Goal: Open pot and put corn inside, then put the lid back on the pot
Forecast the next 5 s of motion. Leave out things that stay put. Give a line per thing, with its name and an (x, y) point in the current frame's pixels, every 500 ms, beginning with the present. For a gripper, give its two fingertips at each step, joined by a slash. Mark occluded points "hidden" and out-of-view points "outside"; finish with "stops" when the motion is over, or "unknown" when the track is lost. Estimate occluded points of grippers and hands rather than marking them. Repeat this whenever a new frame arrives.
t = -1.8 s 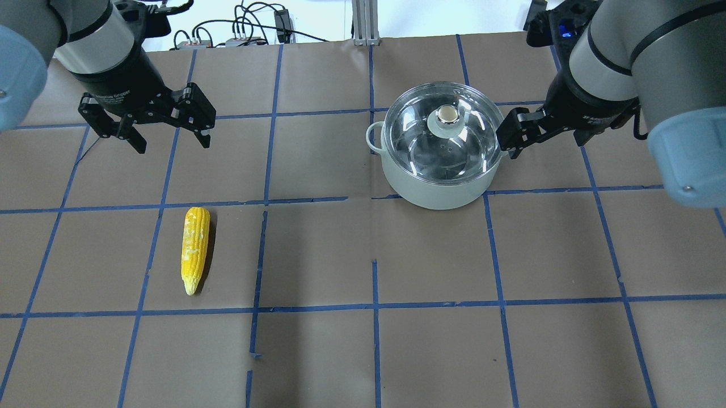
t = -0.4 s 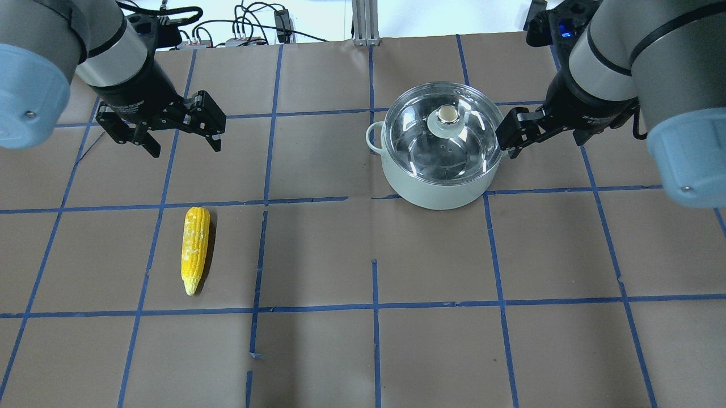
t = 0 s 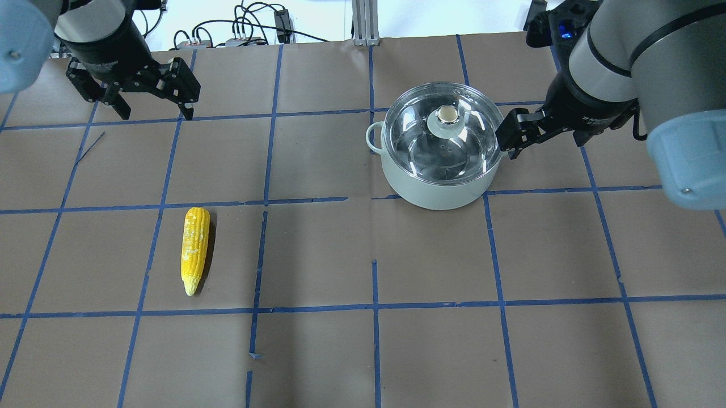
robot's left gripper: (133, 115)/(191, 115) (184, 76)/(237, 73) (177, 97)/(229, 94) (175, 99)/(226, 97) (172, 92)/(225, 89) (183, 99)/(234, 93) (172, 93)/(225, 88) (164, 94)/(218, 88) (155, 105)/(209, 99) stops
robot's right gripper: (512, 152)/(572, 141) (511, 153)/(572, 142) (511, 153)/(572, 142) (511, 154)/(572, 143) (511, 154)/(572, 143) (511, 154)/(572, 143) (504, 146)/(564, 136) (476, 105)/(530, 96) (430, 94)/(477, 83) (421, 110)/(462, 99) (423, 120)/(461, 111)

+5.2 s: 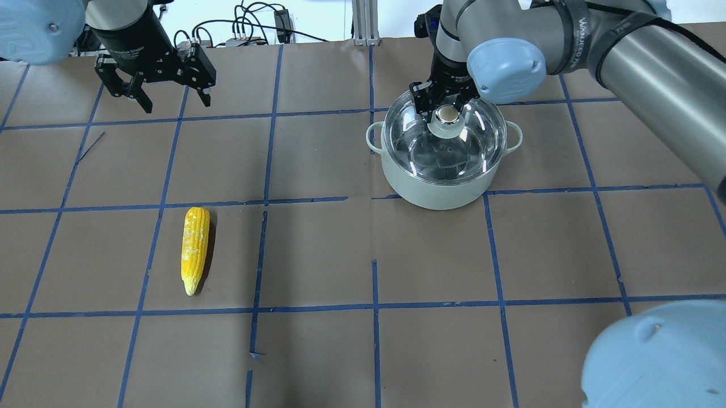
glass pot lid: (444, 133) (445, 132) (454, 122) (468, 114) (491, 125) (510, 152) (521, 178) (529, 179) (531, 176) (537, 185) (545, 173)
yellow corn cob: (195, 249) (195, 249) (195, 249) (195, 249) (195, 249) (195, 249) (195, 249) (196, 243) (240, 197) (309, 149) (373, 110)
robot's left gripper: (152, 109)/(206, 103) (153, 108)/(206, 102) (153, 106)/(206, 100) (138, 121)/(188, 115) (145, 172)/(189, 167) (171, 212)/(211, 208) (175, 229)/(209, 226) (186, 225)/(202, 225) (225, 176)/(236, 174) (305, 121)/(314, 120) (365, 84)/(375, 82)
robot's right gripper: (426, 119)/(459, 111) (434, 120)/(456, 114) (441, 108)/(464, 102) (455, 92)/(481, 86) (476, 99)/(506, 92) (501, 141)/(533, 134) (507, 160)/(539, 154) (514, 159)/(546, 153) (516, 158)/(548, 153) (523, 159)/(555, 154) (530, 148)/(563, 143)

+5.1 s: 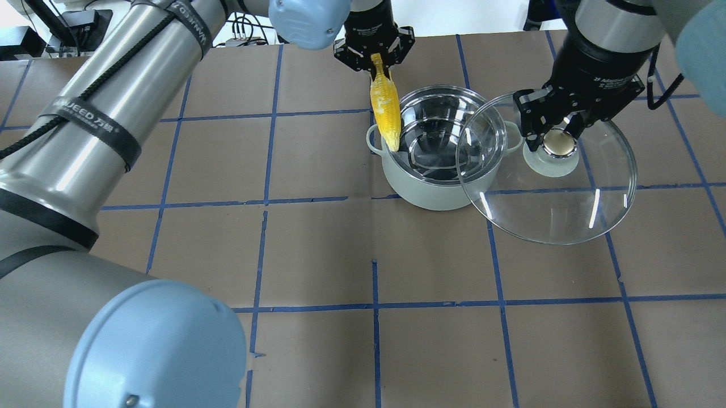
glass pot lid: (547, 167) (547, 168) (547, 179) (547, 184) (547, 183) (547, 182) (537, 175) (511, 157) (478, 135) (456, 123) (448, 124)
yellow corn cob: (385, 103) (412, 102) (428, 121) (438, 142) stops
robot's left gripper: (376, 79)/(385, 77) (416, 83)/(425, 81) (420, 101)/(436, 100) (400, 95)/(443, 91) (336, 66)/(382, 63) (232, 77)/(282, 77) (180, 116)/(236, 115) (180, 125)/(236, 124) (163, 119)/(221, 119) (152, 121)/(211, 121) (154, 124)/(212, 124)
robot's right gripper: (531, 146)/(564, 140) (532, 148)/(564, 142) (531, 158)/(563, 152) (531, 162)/(563, 156) (532, 161)/(564, 155) (531, 160)/(563, 154) (530, 159)/(562, 153) (495, 141)/(523, 135) (464, 115)/(489, 109) (442, 106)/(465, 99) (435, 108)/(457, 102)

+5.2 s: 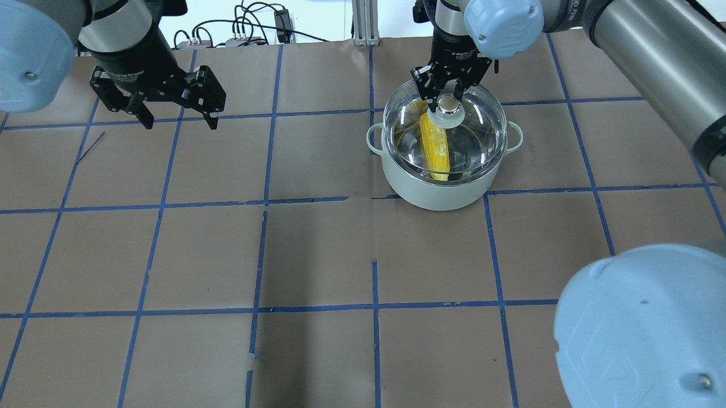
robot's right gripper: (434, 109)/(455, 103) (434, 109)/(456, 103) (435, 108)/(457, 102) (435, 113)/(457, 107) (435, 114)/(457, 108) (436, 113)/(457, 107) (436, 114)/(458, 108) (434, 115)/(456, 109) (427, 115)/(461, 106) (425, 115)/(467, 104) (438, 113)/(480, 101)

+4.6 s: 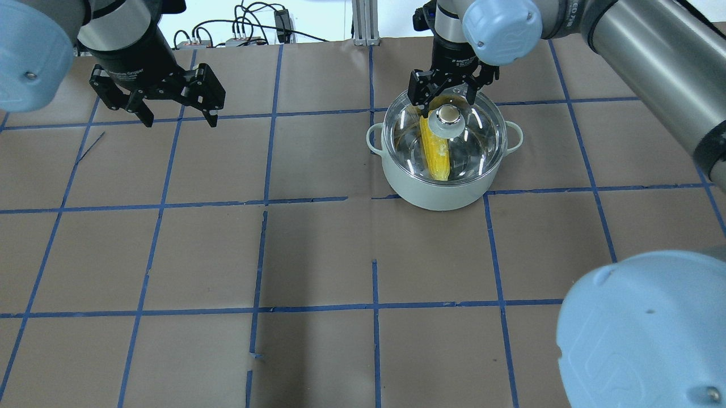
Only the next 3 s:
robot's right gripper: (426, 115)/(468, 103) (439, 113)/(481, 101) (434, 100)/(478, 88) (443, 70)/(498, 55) (480, 96)/(540, 82) (489, 100)/(549, 87) (493, 101)/(553, 88)

